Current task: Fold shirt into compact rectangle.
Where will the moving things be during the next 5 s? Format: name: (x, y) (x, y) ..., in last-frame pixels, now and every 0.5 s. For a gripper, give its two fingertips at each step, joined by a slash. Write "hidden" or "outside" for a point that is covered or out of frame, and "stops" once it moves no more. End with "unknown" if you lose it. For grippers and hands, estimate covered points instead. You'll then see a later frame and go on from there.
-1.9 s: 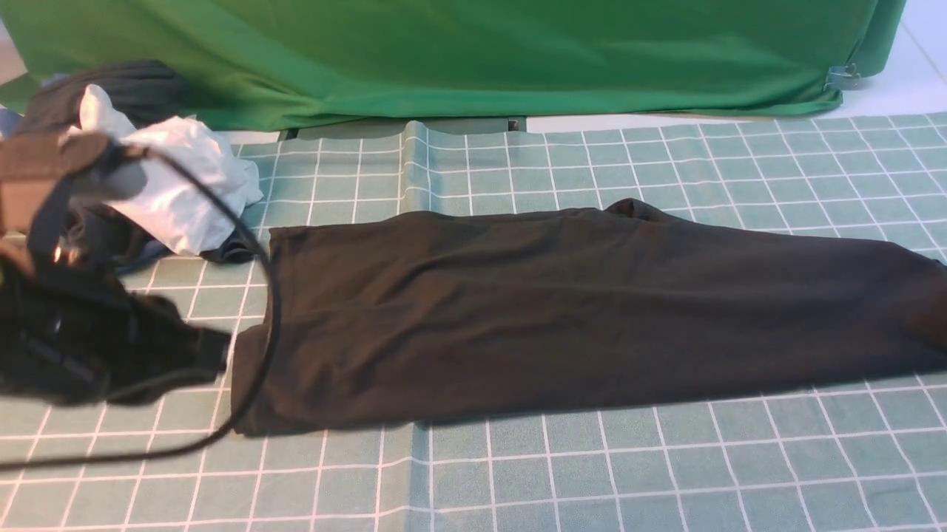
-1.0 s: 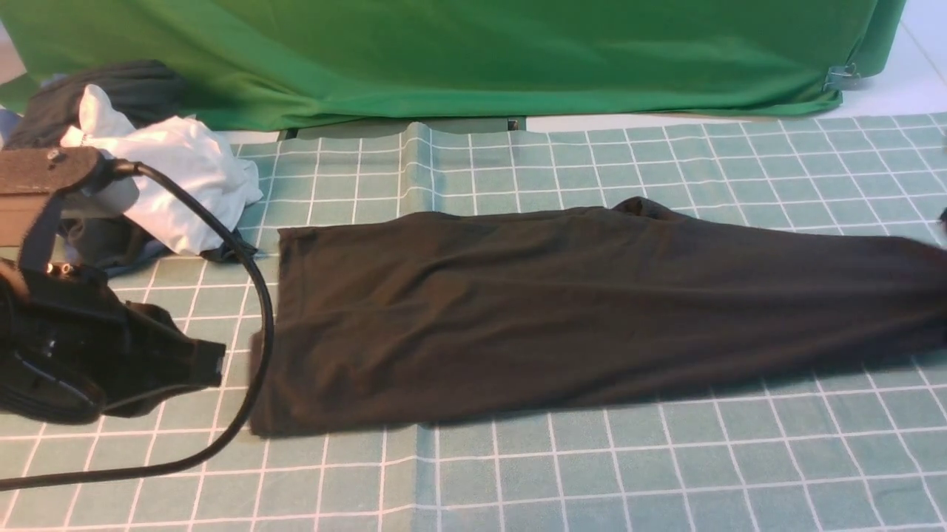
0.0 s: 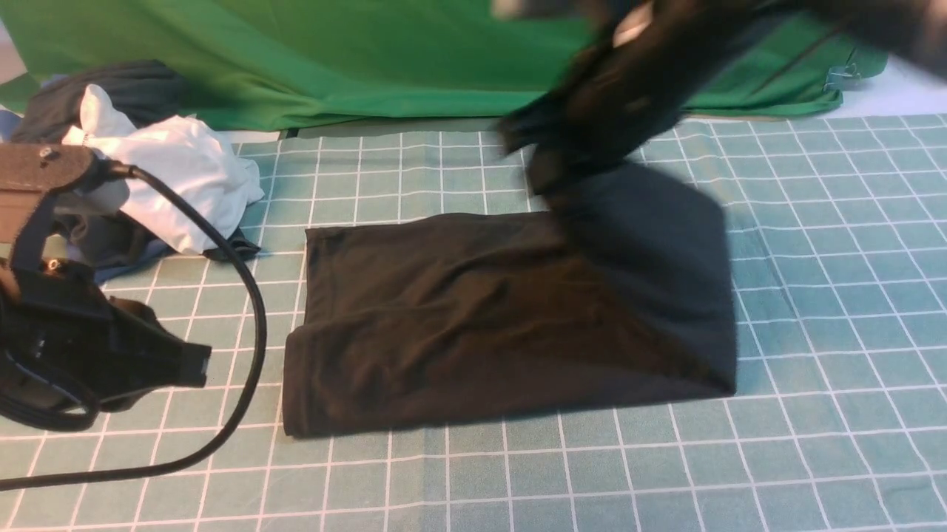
dark shirt: (518, 309) (479, 324) (479, 324) (478, 321) (478, 322) (475, 322) (475, 322) (475, 322) (471, 322) (465, 322) (463, 322)
robot's left gripper: (174, 359)/(175, 359) (162, 375)/(163, 376) (146, 379)/(147, 379) (117, 335)/(119, 335) (101, 350)/(102, 350) (174, 330)/(176, 330) (293, 336)/(302, 334) (309, 348)/(364, 337) (310, 347)/(312, 347) (293, 357)/(298, 357) (196, 313)/(265, 319)
robot's right gripper: (525, 191)/(527, 191) (320, 309)/(322, 308) (253, 379)/(311, 364) (243, 305)/(305, 287) (299, 373)/(353, 349) (402, 139)/(439, 120) (735, 185)/(736, 184) (798, 239)/(800, 238) (796, 238)/(798, 237) stops

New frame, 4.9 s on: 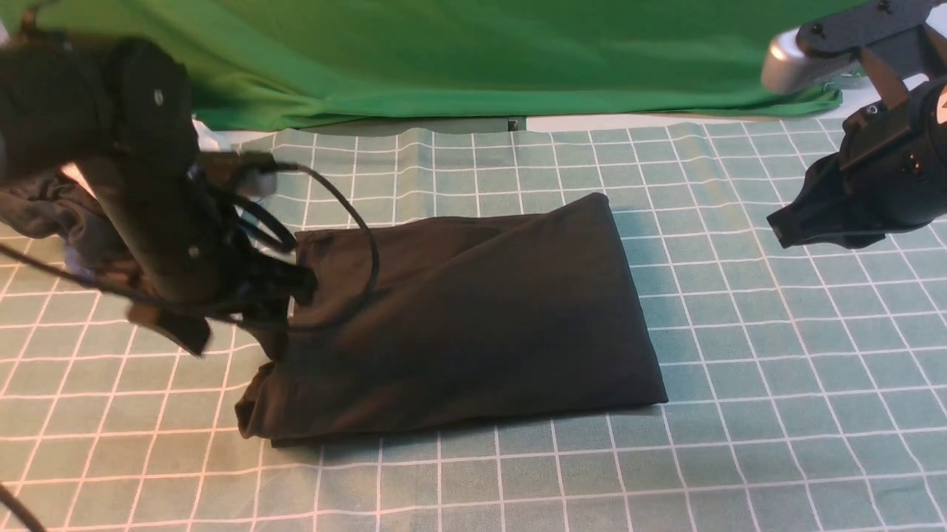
robot's left gripper: (217, 346)/(276, 351) (303, 288)/(343, 284) (278, 379)/(279, 379) (255, 334)/(256, 334) (108, 212)/(109, 212) (11, 321)/(12, 321) (76, 270)/(78, 270) (54, 251)/(56, 251) (17, 227)/(19, 228) (35, 399)/(37, 399) (53, 443)/(56, 443)
robot's right gripper: (793, 232)/(795, 231) (786, 232)/(788, 231) (783, 228)/(785, 227) (794, 224)/(796, 223) outside outside outside outside outside outside outside

